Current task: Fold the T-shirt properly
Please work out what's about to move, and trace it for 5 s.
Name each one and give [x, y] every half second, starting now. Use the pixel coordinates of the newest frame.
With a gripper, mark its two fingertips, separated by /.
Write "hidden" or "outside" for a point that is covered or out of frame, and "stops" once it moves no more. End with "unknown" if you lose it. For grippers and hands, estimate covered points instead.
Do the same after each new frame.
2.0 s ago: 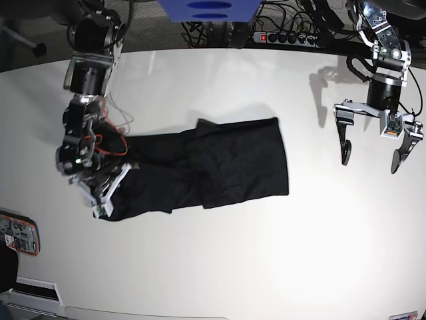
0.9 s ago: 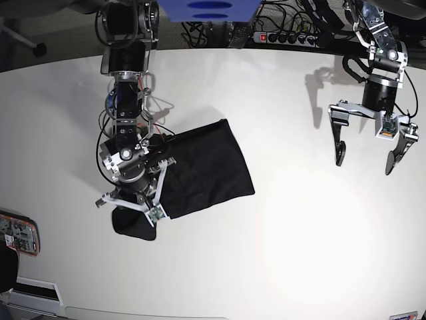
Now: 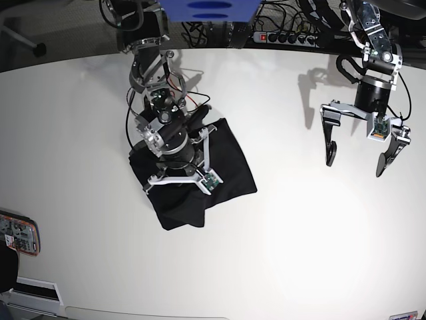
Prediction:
black T-shirt: [193, 171] [200, 168] [200, 167] [209, 164] [215, 159] [216, 159] [216, 159] [216, 159] [216, 159] [212, 156] [207, 152]
robot's left gripper: [380, 176]/[334, 167] [379, 177]/[334, 167] [379, 176]/[333, 167] [379, 176]/[333, 167] [380, 176]/[334, 166] [303, 165]/[259, 148] [269, 142]/[229, 125] [263, 138]/[226, 122] [270, 142]/[233, 127] [296, 155]/[258, 145] [307, 174]/[269, 164]
robot's right gripper: [176, 176]/[174, 177] [213, 160]/[212, 162] [225, 153]/[218, 162] [249, 153]/[241, 169] [253, 176]/[243, 192] [189, 230]/[174, 242] [198, 243]/[182, 251] [201, 231]/[186, 238] [202, 204]/[189, 212] [180, 203]/[169, 212] [171, 182]/[159, 193]

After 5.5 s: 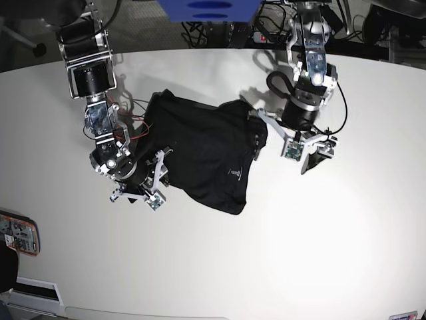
black T-shirt: [202, 149] [200, 150] [197, 150] [196, 155] [197, 163] [205, 167] [210, 169] stops
robot's left gripper: [300, 177]/[257, 165] [253, 137]/[216, 118] [253, 134]/[218, 115] [263, 154]/[228, 137] [267, 177]/[233, 160] [269, 188]/[236, 170] [283, 192]/[248, 172] [315, 189]/[274, 172] [310, 164]/[265, 148] [325, 130]/[277, 116] [324, 112]/[279, 97]
robot's right gripper: [152, 179]/[139, 187] [132, 194]/[119, 202] [115, 189]/[101, 197] [125, 165]/[111, 174] [134, 139]/[120, 149] [168, 120]/[156, 132] [175, 127]/[162, 139] [159, 155]/[144, 165] [132, 163]/[115, 171] [106, 150]/[89, 156] [78, 109]/[61, 112]

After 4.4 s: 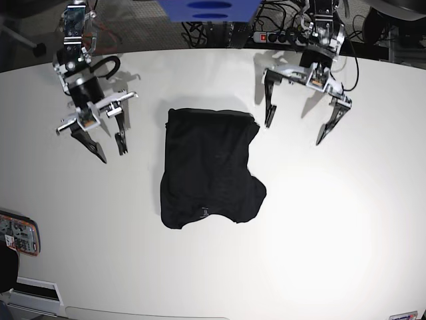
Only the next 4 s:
robot's left gripper: [319, 139]/[273, 124] [325, 117]/[280, 102] [311, 76]/[268, 53] [302, 43]/[265, 20] [283, 24]/[252, 7] [284, 19]/[257, 4] [289, 10]/outside [290, 10]/outside [304, 23]/[285, 2]
robot's right gripper: [116, 153]/[99, 159] [77, 117]/[59, 121] [81, 73]/[65, 78] [84, 36]/[68, 41] outside [126, 8]/[114, 7] [147, 10]/[135, 12] [185, 8]/[174, 10] outside/[182, 1]

